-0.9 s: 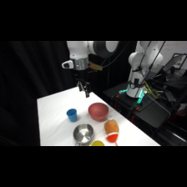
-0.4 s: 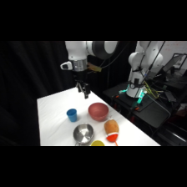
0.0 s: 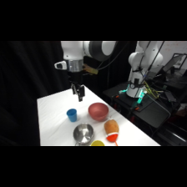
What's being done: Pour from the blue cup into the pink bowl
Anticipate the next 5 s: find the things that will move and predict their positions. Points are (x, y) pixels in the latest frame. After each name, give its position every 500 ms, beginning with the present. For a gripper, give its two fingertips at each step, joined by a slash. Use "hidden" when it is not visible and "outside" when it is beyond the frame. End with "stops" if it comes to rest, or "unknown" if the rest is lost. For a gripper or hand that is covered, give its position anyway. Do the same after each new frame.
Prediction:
blue cup: (72, 115) (72, 115) (72, 115) (72, 115) (72, 115) (72, 115) (70, 113) (68, 101) (77, 98) (92, 99) (99, 102)
gripper: (74, 94)/(79, 101) (70, 102)/(74, 110) (70, 107)/(72, 116) (71, 110)/(73, 120) (72, 112)/(72, 121) (72, 116)/(72, 123) (69, 118)/(69, 119) (65, 106)/(65, 107) (76, 96)/(76, 96) (94, 99)/(94, 100) (101, 102)/(101, 102)

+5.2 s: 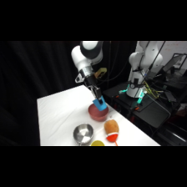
blue cup: (100, 104) (97, 104) (97, 101) (84, 100) (71, 98) (65, 100) (64, 104) (68, 113) (68, 117) (68, 118) (68, 118)
gripper: (101, 103)/(101, 103) (98, 103)/(98, 102) (98, 99)/(98, 98) (89, 98)/(90, 97) (74, 98)/(74, 98) (61, 99)/(61, 100) (64, 107)/(64, 107) (67, 117)/(67, 117) (68, 120)/(68, 121) (67, 121)/(67, 121) (67, 122)/(67, 123)

